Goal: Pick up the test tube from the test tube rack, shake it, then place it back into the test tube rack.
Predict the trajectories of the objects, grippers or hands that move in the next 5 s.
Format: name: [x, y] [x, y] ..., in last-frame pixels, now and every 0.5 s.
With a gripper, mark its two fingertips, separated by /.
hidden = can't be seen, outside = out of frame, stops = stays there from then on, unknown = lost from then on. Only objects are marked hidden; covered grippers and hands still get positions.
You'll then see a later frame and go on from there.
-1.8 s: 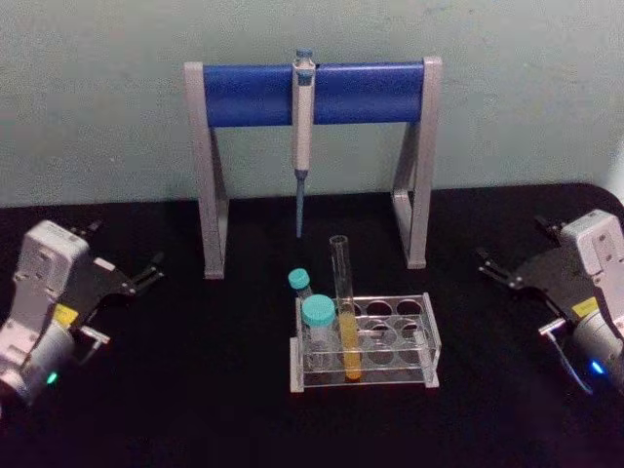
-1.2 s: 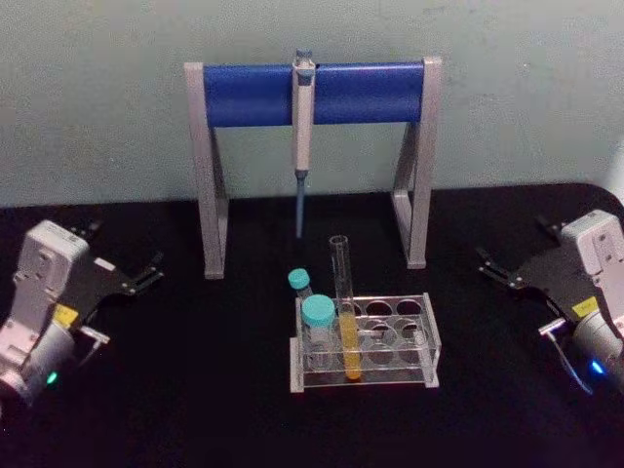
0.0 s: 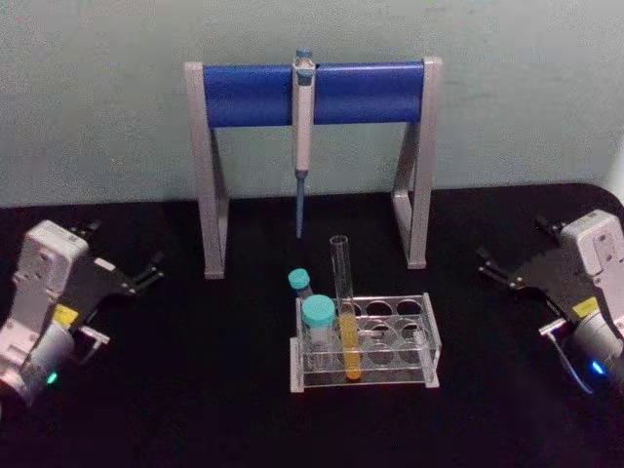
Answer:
robot's right gripper: [484, 250]/[540, 220] [453, 266]/[508, 234] [394, 289]/[445, 255] [348, 295]/[396, 258] [329, 283]/[375, 248] [319, 280]/[365, 246] [311, 283]/[356, 250] [311, 284]/[357, 250] [320, 276]/[347, 256] [330, 270]/[341, 262] [330, 270]/[341, 262]

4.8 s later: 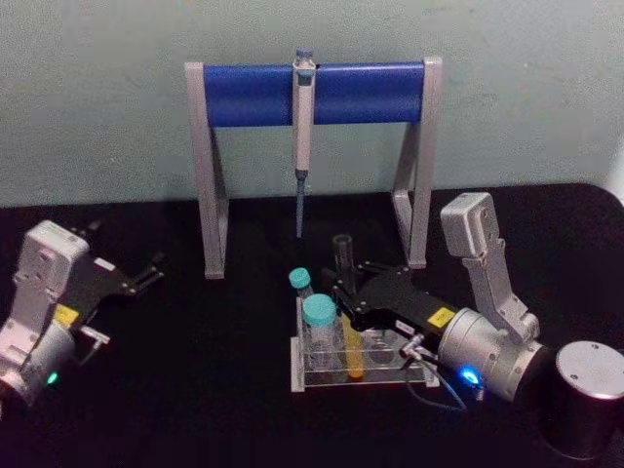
glass test tube with yellow liquid: [349, 306] [348, 305] [351, 301] [354, 290] [361, 254] [371, 214] [371, 207] [400, 215] [369, 233] [371, 224] [380, 210]
robot's right gripper: [330, 270]/[341, 262] [331, 268]/[342, 259] [335, 269]/[346, 260] [338, 256]/[349, 247] [347, 213]/[358, 203] [356, 181]/[368, 172] [358, 173]/[370, 165] [386, 183]/[398, 174] [353, 205]/[364, 196] [351, 179]/[363, 171] [368, 177]/[380, 168]

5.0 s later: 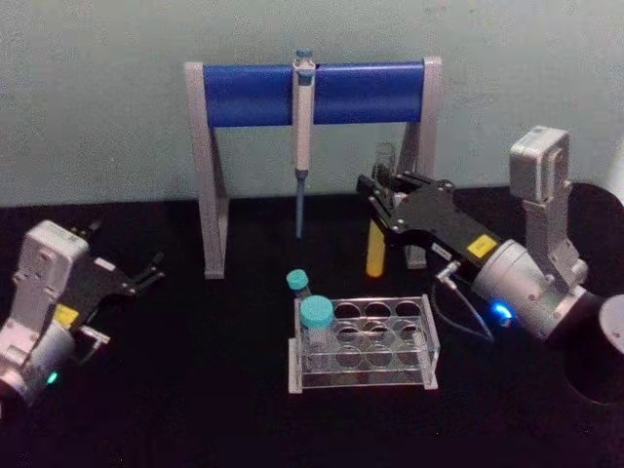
glass test tube with yellow liquid: [380, 210] [399, 237] [364, 241] [369, 214] [389, 211] [403, 235] [370, 254] [363, 226] [368, 223] [373, 220] [376, 221]
robot's right gripper: [368, 177]/[380, 168] [381, 207]/[393, 198] [344, 207]/[355, 198] [358, 179]/[370, 170] [378, 175]/[390, 166] [394, 206]/[406, 196] [349, 218]/[360, 209] [354, 189]/[365, 180] [364, 184]/[376, 176] stops

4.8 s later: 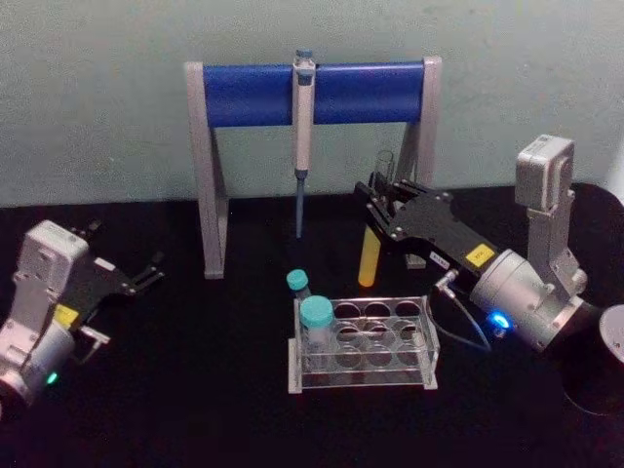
glass test tube with yellow liquid: [375, 218] [376, 229] [369, 253] [361, 270] [356, 283] [353, 293] [350, 302] [348, 306] [348, 306] [354, 307] [353, 307]
robot's right gripper: [364, 184]/[375, 176] [366, 192]/[377, 184] [354, 222]/[364, 212] [347, 239]/[356, 228] [340, 249]/[349, 239] [337, 262]/[346, 252] [334, 271]/[343, 261] [332, 275]/[341, 265] [333, 275]/[342, 265] [322, 283]/[349, 255] [317, 290]/[356, 250]

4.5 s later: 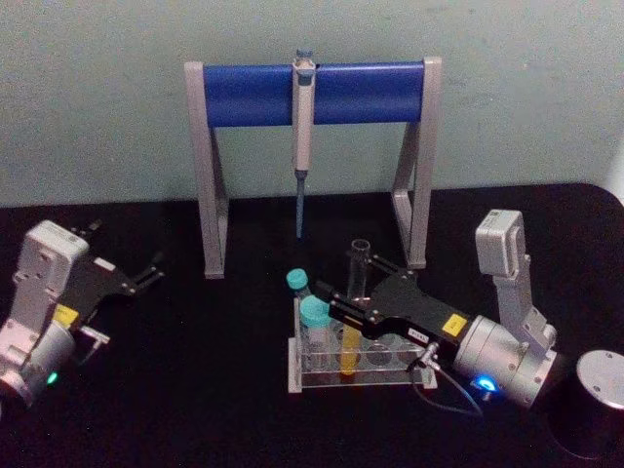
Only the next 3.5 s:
robot's right gripper: [322, 283]/[349, 255] [317, 290]/[356, 250] [322, 277]/[362, 237] [394, 201]/[448, 166] [455, 234]/[515, 213] [450, 285]/[505, 268] [448, 291]/[503, 274] [448, 291]/[503, 274]

